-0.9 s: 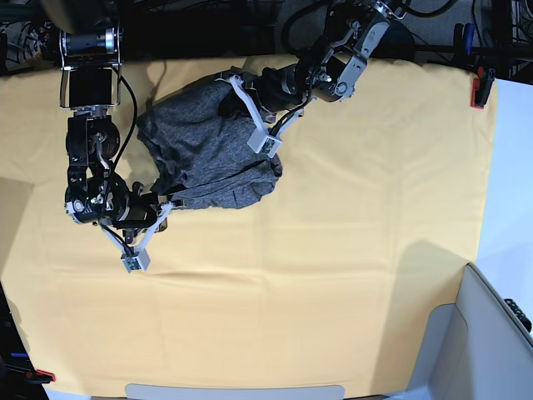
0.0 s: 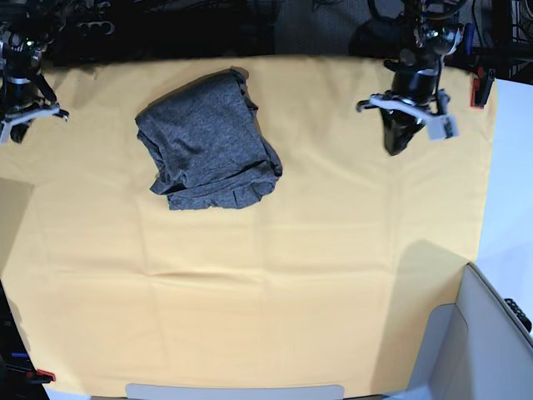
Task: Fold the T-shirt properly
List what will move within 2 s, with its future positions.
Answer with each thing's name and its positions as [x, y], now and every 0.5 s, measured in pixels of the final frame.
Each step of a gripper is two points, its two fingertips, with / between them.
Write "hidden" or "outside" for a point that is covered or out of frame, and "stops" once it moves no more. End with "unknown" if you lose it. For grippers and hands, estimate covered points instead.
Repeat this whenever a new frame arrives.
robot's left gripper: [381, 145]/[380, 145] [439, 60]/[439, 60] outside outside [343, 5]/[342, 5]
robot's right gripper: [26, 137]/[25, 137] [35, 29]/[35, 29] outside outside [207, 1]/[207, 1]

